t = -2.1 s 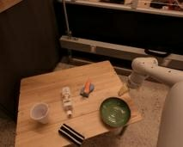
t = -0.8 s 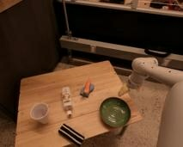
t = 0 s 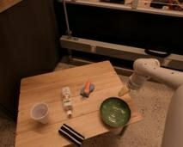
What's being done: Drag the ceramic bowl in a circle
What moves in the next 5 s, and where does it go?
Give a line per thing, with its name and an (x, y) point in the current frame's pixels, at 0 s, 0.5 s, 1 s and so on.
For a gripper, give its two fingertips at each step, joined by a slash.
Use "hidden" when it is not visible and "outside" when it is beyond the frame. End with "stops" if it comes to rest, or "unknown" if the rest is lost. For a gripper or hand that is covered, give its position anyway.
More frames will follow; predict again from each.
green ceramic bowl: (115, 112) (115, 112) (115, 112) (115, 112) (113, 113) (113, 116) (114, 118) (106, 115) (95, 111) (99, 102) (110, 98)
robot's right gripper: (120, 94)/(135, 90) (125, 97)/(140, 93) (122, 107)/(136, 102) (116, 114)/(131, 106) (119, 110)/(126, 107) (122, 110)/(123, 109) (126, 108)/(127, 108) (117, 105)/(118, 104) (104, 98)/(105, 98) (108, 89)/(109, 89) (122, 93)/(123, 93)

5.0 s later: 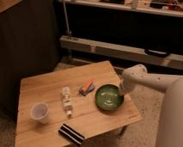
green ceramic bowl: (110, 98) (125, 105) (124, 121) (108, 124) (96, 118) (92, 106) (99, 99) (111, 100) (107, 108) (103, 116) (98, 121)
robot's right gripper: (122, 93)/(123, 93) (139, 102)/(140, 101) (137, 113)/(138, 113) (117, 111)/(117, 110) (104, 103)/(104, 103) (101, 93)/(102, 92) (110, 90)/(111, 89) (128, 94)/(129, 94) (135, 103)/(136, 102) (125, 112)/(126, 111) (108, 108)/(109, 107)

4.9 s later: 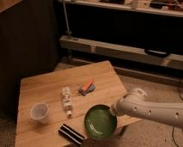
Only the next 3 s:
green ceramic bowl: (100, 122) (87, 117) (90, 103) (102, 96) (117, 100) (124, 108) (120, 118)
robot's right gripper: (112, 108)/(112, 108) (96, 103)/(97, 102) (99, 92)/(100, 91) (113, 88)/(114, 88) (130, 93)/(131, 93) (137, 103)/(138, 102) (130, 107)/(131, 107)

